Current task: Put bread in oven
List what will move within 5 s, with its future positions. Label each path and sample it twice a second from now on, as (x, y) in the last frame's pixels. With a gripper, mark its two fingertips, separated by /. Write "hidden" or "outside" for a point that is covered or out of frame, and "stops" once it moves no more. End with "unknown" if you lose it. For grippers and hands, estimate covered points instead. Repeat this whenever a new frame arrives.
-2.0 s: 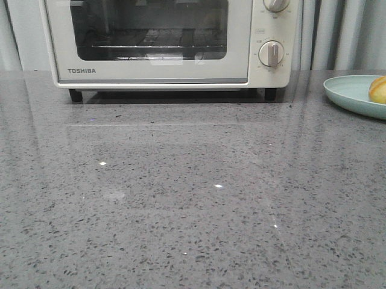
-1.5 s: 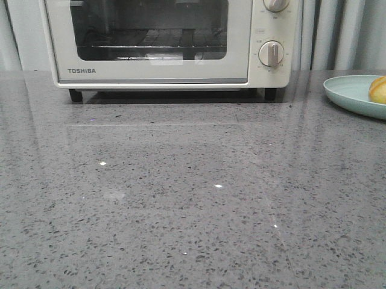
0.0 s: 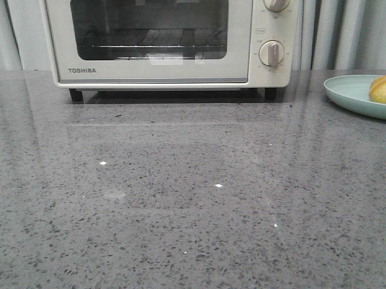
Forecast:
toaster oven door with glass window: (150, 37) (149, 37) (148, 37) (148, 37) (148, 38) (145, 54) (139, 92) (138, 106) stops
left gripper: outside outside outside outside outside outside (109, 112)/(100, 119) (107, 118)/(98, 127) outside outside outside

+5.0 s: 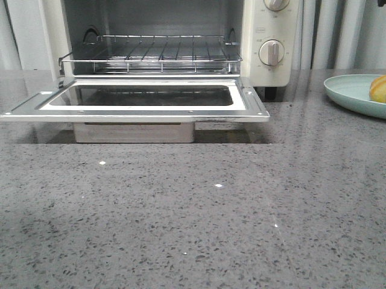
golden croissant: (381, 90) (381, 90) (380, 89) hidden hidden hidden hidden (158, 17) (159, 32) (166, 38) (166, 38)
right gripper: outside outside outside outside outside outside outside (163, 28)/(182, 22) (149, 36)/(191, 29) (151, 31)/(203, 23) outside

